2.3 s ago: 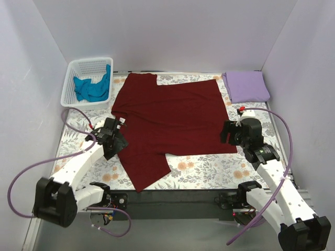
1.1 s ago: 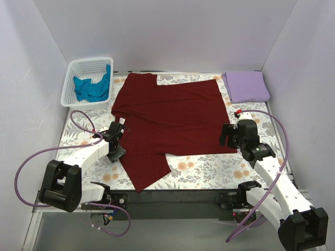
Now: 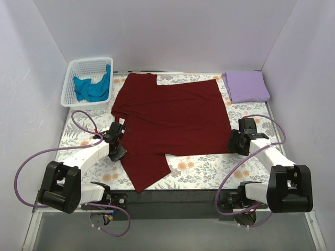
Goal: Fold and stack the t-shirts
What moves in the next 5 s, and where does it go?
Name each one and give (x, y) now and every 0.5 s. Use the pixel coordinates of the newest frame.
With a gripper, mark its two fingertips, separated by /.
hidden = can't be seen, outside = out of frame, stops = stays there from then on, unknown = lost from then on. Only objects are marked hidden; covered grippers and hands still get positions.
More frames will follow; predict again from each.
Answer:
dark red t-shirt: (167, 123) (167, 123) (168, 124) (168, 124) (166, 116) (165, 113) (165, 112) stops
robot's left gripper: (120, 159)/(121, 158) (121, 158)/(122, 158) (121, 157)/(122, 156) (119, 147)/(120, 146) (113, 138)/(114, 137) (114, 132)/(115, 131) (115, 128)/(116, 127) (115, 127)/(116, 126) (115, 126)/(116, 125) (110, 125)/(117, 120) (116, 140)/(127, 132)
robot's right gripper: (229, 150)/(238, 153) (232, 149)/(236, 150) (234, 151)/(234, 151) (233, 138)/(233, 138) (233, 131)/(233, 131) (231, 124)/(231, 124) (229, 120)/(229, 120) (228, 119)/(228, 119) (228, 119)/(228, 119) (227, 117)/(232, 118) (212, 125)/(222, 127)

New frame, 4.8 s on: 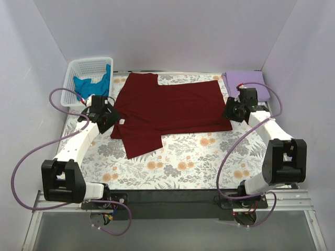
robot's left gripper: (110, 129)/(120, 120) (124, 158)/(134, 152) (128, 160)/(134, 156) (124, 159)/(132, 155) (129, 156)/(131, 155) (134, 122)/(135, 121) (130, 102)/(131, 102) (133, 92)/(134, 92) (129, 94)/(135, 90) (123, 112)/(131, 108) (117, 137)/(122, 133)
robot's right gripper: (221, 117)/(229, 118) (205, 137)/(217, 137) (205, 142)/(217, 142) (204, 143)/(216, 143) (204, 144)/(215, 144) (204, 145)/(214, 145) (202, 137)/(211, 137) (200, 121)/(209, 121) (203, 120)/(212, 121) (213, 120)/(219, 122) (219, 124)/(224, 128)

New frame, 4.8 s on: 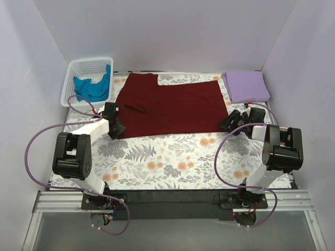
dark red t-shirt: (169, 108) (170, 123) (171, 124) stops
robot's left gripper: (118, 136)/(123, 132) (113, 155)/(117, 149) (121, 142)/(129, 135) (132, 141)/(140, 136) (131, 146)/(138, 142) stops
robot's right gripper: (219, 124)/(223, 128) (227, 136)/(232, 142) (198, 127)/(204, 128) (162, 116)/(167, 117) (156, 119)/(160, 120) (157, 120)/(157, 120) (157, 117)/(157, 117) (158, 113)/(158, 113) (161, 113)/(161, 113) (164, 115)/(164, 115) (166, 113)/(170, 114)

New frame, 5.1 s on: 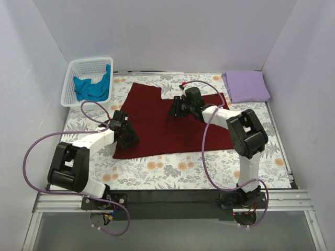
dark red t-shirt: (172, 125) (172, 125) (173, 128) (176, 133) stops
robot's left gripper: (131, 146)/(138, 141) (125, 144)/(132, 139) (121, 152)/(128, 146) (121, 160)/(127, 153) (117, 119)/(127, 115) (124, 112)/(131, 110) (125, 111)/(131, 110) (128, 110)/(129, 110) stops
robot's right gripper: (168, 113)/(172, 114) (207, 122)/(213, 123) (217, 140)/(223, 141) (220, 152)/(228, 154) (216, 130)/(223, 131) (211, 132)/(218, 132) (210, 131)/(216, 131) (217, 108)/(224, 107) (228, 110)/(234, 110) (226, 105)/(232, 105) (228, 105)/(228, 105)

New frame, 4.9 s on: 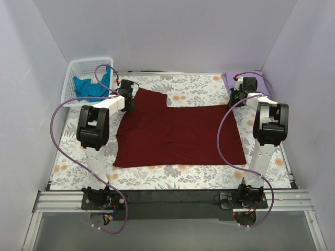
dark red t-shirt: (176, 133) (176, 134) (176, 135) (177, 138) (176, 142) stops
robot's left gripper: (128, 110)/(129, 110) (126, 112)/(127, 112) (123, 110)/(124, 110) (121, 113)/(122, 113) (121, 128)/(122, 128) (120, 136)/(124, 134) (115, 132)/(128, 126) (116, 138)/(129, 133) stops
robot's right gripper: (228, 105)/(228, 105) (231, 104)/(231, 104) (234, 110)/(234, 110) (239, 114)/(239, 114) (243, 127)/(243, 127) (240, 130)/(243, 131) (199, 113)/(203, 113) (165, 117)/(169, 117) (159, 117)/(159, 117) (157, 118)/(157, 118) (156, 141)/(156, 141)

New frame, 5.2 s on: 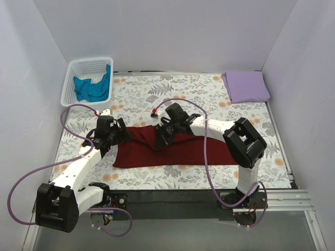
dark red t-shirt: (178, 145) (178, 145) (178, 145) (178, 145) (178, 145) (178, 145) (178, 144) (178, 142) (178, 141) (179, 136) (179, 135)
robot's left gripper: (117, 139)/(130, 134) (117, 139)/(130, 134) (117, 139)/(130, 134) (117, 139)/(130, 134) (116, 139)/(129, 134) (115, 139)/(127, 134) (115, 140)/(128, 134) (124, 132)/(132, 129) (125, 131)/(129, 128) (123, 122)/(131, 116) (128, 152)/(137, 145)
robot's right gripper: (155, 147)/(155, 147) (156, 144)/(159, 141) (150, 134)/(154, 132) (148, 134)/(148, 134) (146, 145)/(146, 145) (140, 162)/(140, 162) (152, 158)/(154, 155) (219, 130)/(224, 132) (229, 130)/(232, 134) (228, 120)/(232, 123) (181, 142)/(185, 144)

